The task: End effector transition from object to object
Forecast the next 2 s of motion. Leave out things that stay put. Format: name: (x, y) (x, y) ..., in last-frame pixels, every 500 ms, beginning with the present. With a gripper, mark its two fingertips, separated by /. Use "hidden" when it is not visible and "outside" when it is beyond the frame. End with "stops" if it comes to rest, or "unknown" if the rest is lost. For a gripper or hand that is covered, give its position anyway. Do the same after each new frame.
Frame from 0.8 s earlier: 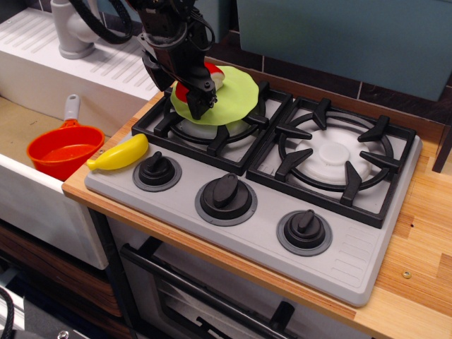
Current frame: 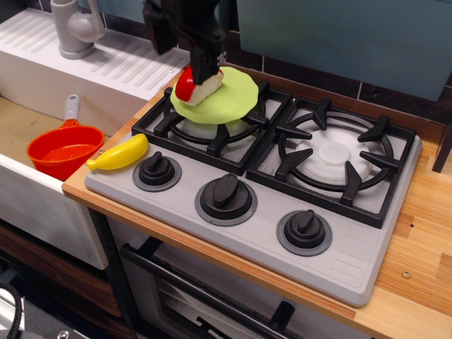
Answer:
black robot gripper: (162, 52)/(200, 83) (119, 54)/(155, 86) (106, 79)/(143, 114) (106, 96)/(143, 129) (107, 109)/(141, 139)

